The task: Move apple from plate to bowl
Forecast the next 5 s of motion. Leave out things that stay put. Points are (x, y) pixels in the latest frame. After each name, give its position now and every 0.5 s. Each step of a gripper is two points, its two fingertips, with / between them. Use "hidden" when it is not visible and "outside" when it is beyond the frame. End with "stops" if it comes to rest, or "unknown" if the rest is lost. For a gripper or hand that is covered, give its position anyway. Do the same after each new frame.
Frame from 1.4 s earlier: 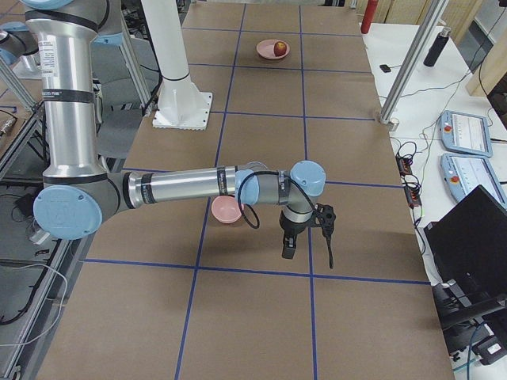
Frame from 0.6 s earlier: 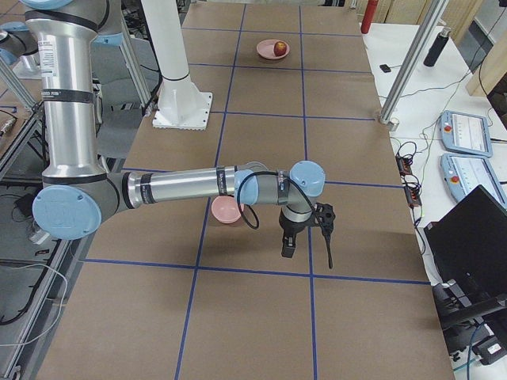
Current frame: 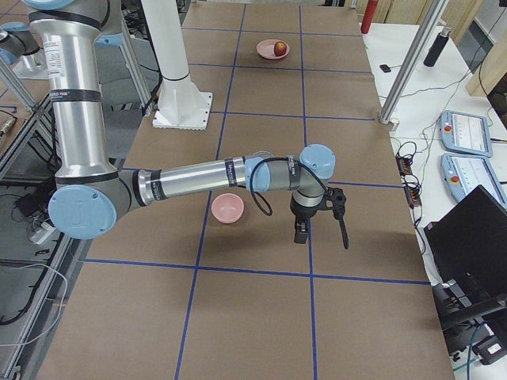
pink bowl: (227, 208) (227, 208) (227, 208) (227, 208) (227, 208) (227, 208) (228, 207) (242, 188) (255, 169) (271, 147) (283, 128)
left gripper: (299, 243)/(302, 237) (281, 239)/(283, 233) (262, 234)/(264, 228) (246, 231)/(247, 224) (241, 233)/(242, 226) (236, 234)/(238, 227) (237, 230)/(238, 225) (249, 214)/(250, 209) (260, 199)/(261, 194) (274, 175)/(276, 170) (288, 151)/(289, 147)
right gripper: outside outside outside outside outside outside outside outside (293, 20)/(294, 17) (289, 32)/(289, 28) (287, 41)/(288, 37)

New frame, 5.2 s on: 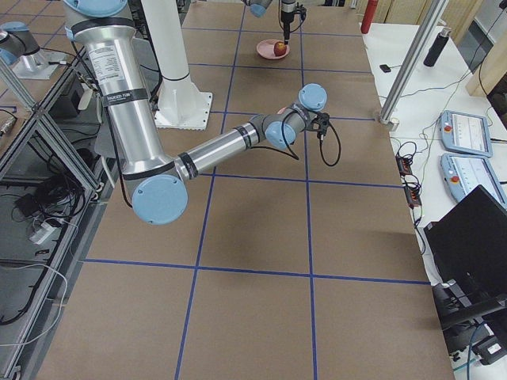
red apple: (280, 49) (280, 49) (280, 49) (279, 49) (278, 47) (278, 43) (278, 41) (278, 50) (279, 59) (279, 68) (282, 78)
pink bowl: (288, 119) hidden hidden (293, 106) (290, 101) (287, 104) (285, 107) (287, 108) (289, 109) stops
left gripper: (294, 140)/(295, 136) (295, 130)/(296, 126) (294, 124)/(295, 120) (290, 120)/(292, 116) (287, 115)/(289, 111) (286, 116)/(287, 112) (284, 117)/(286, 113) (291, 119)/(293, 114) (297, 120)/(300, 116) (304, 122)/(306, 118) (307, 135)/(309, 131)
right gripper: (286, 45)/(287, 41) (284, 49)/(285, 45) (282, 52)/(282, 48) (280, 54)/(280, 49) (278, 51)/(279, 47) (278, 48)/(279, 43) (279, 45)/(280, 40) (280, 54)/(280, 49) (281, 63)/(281, 57) (282, 72)/(282, 66) (285, 82)/(285, 76)

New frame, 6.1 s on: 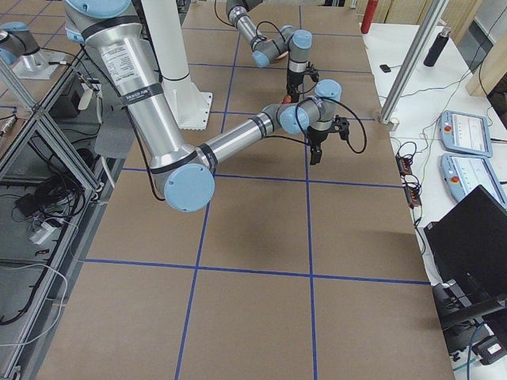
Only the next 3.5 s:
left gripper: (313, 165)/(316, 161) (314, 179)/(317, 176) (315, 195)/(318, 192) (310, 215)/(312, 211) (302, 235)/(304, 231) (294, 256)/(296, 251) (287, 269)/(289, 263) (282, 275)/(284, 269)

